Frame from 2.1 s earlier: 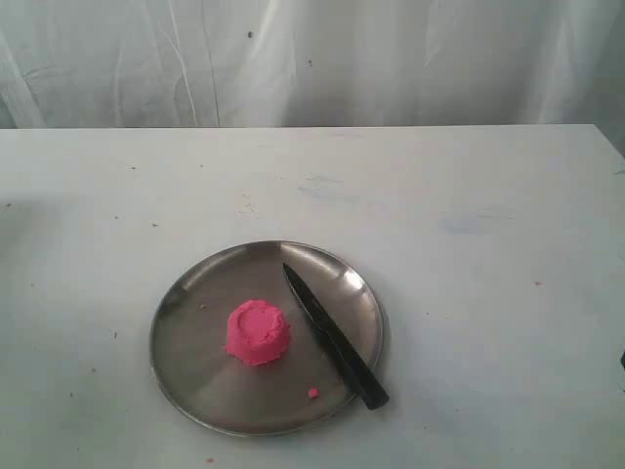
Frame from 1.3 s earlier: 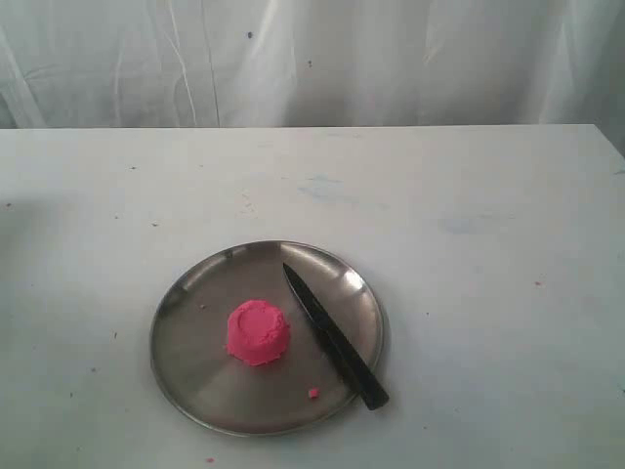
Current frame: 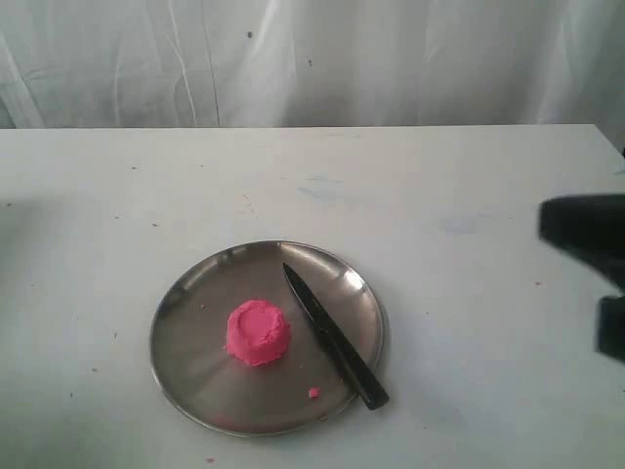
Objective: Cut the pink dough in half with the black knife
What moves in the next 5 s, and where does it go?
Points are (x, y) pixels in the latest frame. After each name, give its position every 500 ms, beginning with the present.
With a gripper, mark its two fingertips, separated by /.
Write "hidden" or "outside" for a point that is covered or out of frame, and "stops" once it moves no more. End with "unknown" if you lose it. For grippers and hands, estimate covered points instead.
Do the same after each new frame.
black knife: (335, 337) (335, 337) (335, 337) (335, 337) (337, 328) (346, 280) (356, 232) (328, 275) (304, 306) (295, 313) (293, 320)
robot's right gripper: (532, 228)/(532, 228) (352, 338)/(386, 331) (327, 341)/(355, 337) (322, 362)/(350, 354) (326, 363)/(346, 359) (331, 357)/(341, 355) (355, 252)/(366, 247) (335, 316)/(343, 300) (322, 329)/(330, 314) (310, 328)/(319, 313) (310, 344)/(319, 329)

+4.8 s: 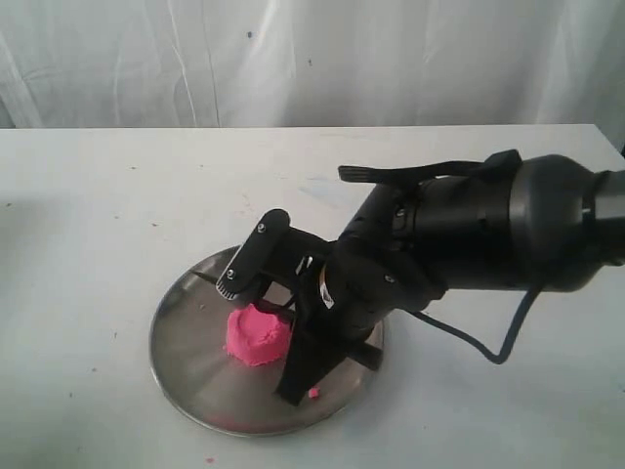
black knife: (291, 319) (297, 323) (303, 334) (309, 344) (318, 350) (316, 342) (315, 337) (320, 340) (314, 337) (307, 336) (309, 338)
robot's right gripper: (310, 343)/(319, 328) (311, 343)/(320, 328) (324, 363)/(332, 348) (327, 374)/(335, 359) (347, 385)/(355, 370) (338, 368)/(346, 353) (331, 361)/(338, 347) (347, 371)/(354, 355) (342, 368)/(348, 353) (337, 369)/(343, 354) (342, 371)/(348, 356)

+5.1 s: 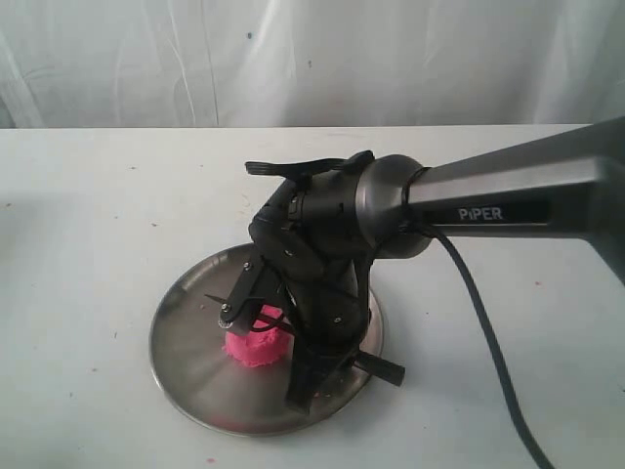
black knife: (310, 338) (311, 339) (306, 334) (305, 334) (305, 334) (305, 334) (305, 334) (305, 333) (303, 328) (291, 323) (287, 325)
robot's left gripper: outside outside (69, 297)/(73, 295) (189, 247)/(191, 246) (219, 268)/(221, 267) (201, 266)/(203, 265) (215, 291)/(217, 290) (222, 296)/(224, 295) (224, 298)/(226, 297) (225, 298)/(226, 297) (225, 286)/(226, 285)
robot's right gripper: (342, 371)/(348, 356) (343, 372)/(349, 357) (339, 365)/(345, 350) (336, 364)/(342, 349) (336, 364)/(342, 349) (336, 363)/(342, 349) (336, 364)/(341, 349) (334, 362)/(340, 347) (333, 356)/(338, 341) (320, 347)/(326, 333) (318, 354)/(324, 340)

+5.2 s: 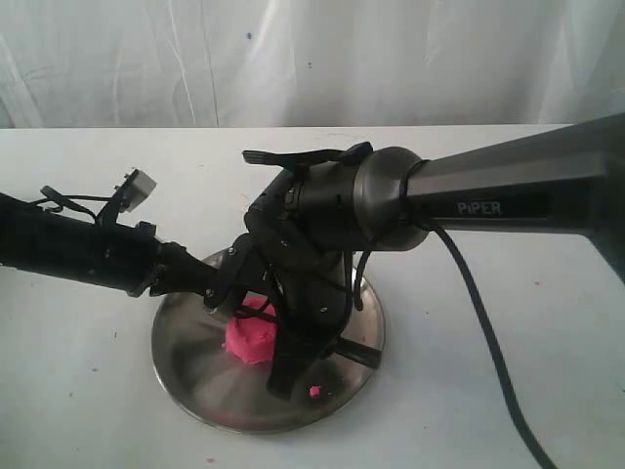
robot's left gripper: (223, 286)/(225, 285) (228, 296)/(230, 295) (227, 292)/(229, 291) (227, 284)/(228, 283) (223, 290)/(225, 289) (228, 299)/(229, 298) (230, 298)/(232, 297) (225, 299)/(227, 298) (227, 313)/(228, 312) (227, 294)/(228, 293) (218, 299)/(220, 298)

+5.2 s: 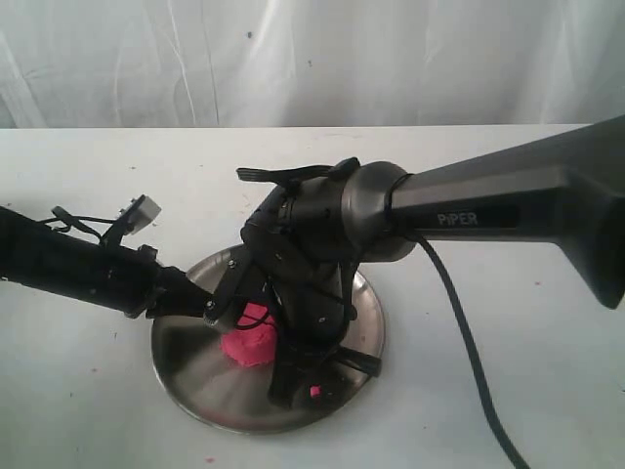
black knife: (290, 337) (291, 340) (290, 336) (288, 335) (291, 342) (295, 345) (295, 349) (309, 346) (333, 347) (350, 346) (348, 342)
pink dough: (252, 334) (251, 336) (250, 335) (250, 334) (250, 336) (250, 339) (249, 342) (253, 342) (264, 345) (272, 348) (273, 347)
round metal plate: (269, 335) (269, 335) (269, 335) (269, 335) (269, 335) (269, 335) (269, 335) (269, 335) (277, 340) (286, 344) (286, 344)
robot's left gripper: (219, 311)/(220, 310) (225, 290)/(226, 290) (219, 307)/(221, 306) (223, 304)/(225, 303) (211, 242)/(213, 242) (201, 235)/(202, 235) stops
robot's right gripper: (317, 366)/(323, 352) (318, 368)/(324, 354) (318, 364)/(324, 349) (315, 364)/(321, 350) (315, 367)/(322, 353) (323, 374)/(329, 360) (321, 383)/(328, 368) (335, 373)/(341, 358) (362, 378)/(367, 363) (390, 372)/(394, 356) (382, 374)/(386, 359)

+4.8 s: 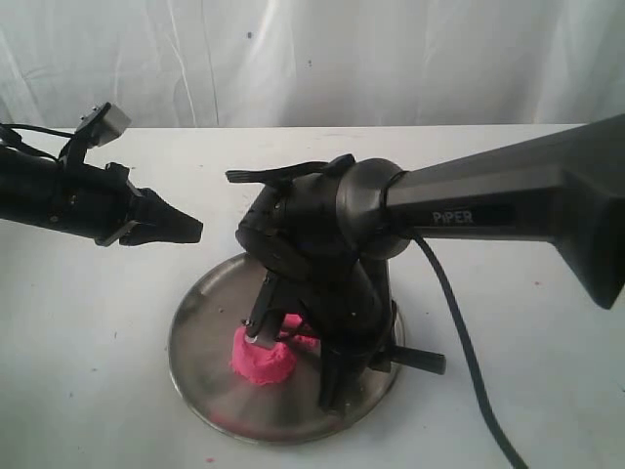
black knife: (348, 343) (348, 342) (352, 335) (353, 333) (341, 354) (346, 329) (356, 289) (334, 270) (330, 256) (360, 248) (374, 248)
robot's right gripper: (384, 370)/(388, 354) (384, 371)/(388, 355) (388, 361)/(392, 345) (392, 354)/(396, 339) (372, 391)/(378, 375) (365, 394)/(372, 379) (390, 321)/(399, 307) (322, 306)/(336, 299) (306, 289)/(322, 288) (329, 295)/(343, 298) (322, 329)/(334, 332)

